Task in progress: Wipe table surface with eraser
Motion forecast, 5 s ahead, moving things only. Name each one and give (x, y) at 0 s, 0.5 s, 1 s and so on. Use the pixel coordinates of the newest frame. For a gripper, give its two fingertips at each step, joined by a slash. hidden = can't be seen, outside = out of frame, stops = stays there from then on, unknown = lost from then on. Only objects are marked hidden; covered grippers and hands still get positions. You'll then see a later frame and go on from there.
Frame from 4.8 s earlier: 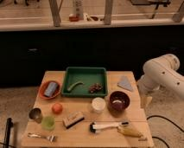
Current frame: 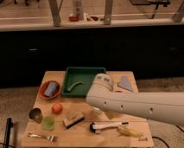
robot's right gripper: (111, 118)/(99, 98) (109, 119)/(96, 100) (108, 119)/(94, 102) (108, 120)/(93, 103) (107, 120)/(91, 105) (107, 121)/(90, 106) (106, 121)/(89, 107) (105, 122)/(88, 109) (105, 122)/(87, 110) (103, 122)/(85, 110) (101, 122)/(83, 111)

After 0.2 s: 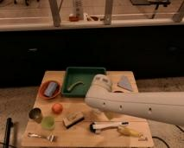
robot's right gripper: (111, 118)/(98, 99) (109, 119)/(95, 101) (108, 120)/(94, 102) (108, 120)/(92, 104) (107, 121)/(91, 105) (107, 121)/(90, 107) (106, 122)/(89, 108) (105, 122)/(88, 109) (104, 122)/(86, 110) (102, 122)/(85, 110) (100, 123)/(83, 111)

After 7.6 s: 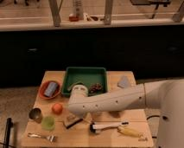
robot's right gripper: (89, 123)/(71, 113) (85, 122)/(73, 115) (80, 120)/(77, 118) (82, 121)/(75, 117) (85, 122)/(68, 112) (83, 123)/(66, 111) (77, 128)/(62, 114) (78, 131)/(65, 116) (80, 132)/(68, 116) (78, 129)/(70, 118) (74, 122)/(73, 120)

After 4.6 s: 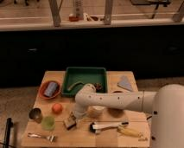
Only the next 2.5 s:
wooden eraser with black felt: (74, 121) (75, 120) (75, 118) (76, 116) (69, 118) (68, 124)
robot's right gripper: (77, 128)/(71, 119) (74, 121)/(73, 120) (75, 119)/(75, 118) (74, 117)/(74, 116) (68, 117)/(66, 116) (67, 126)/(66, 125)

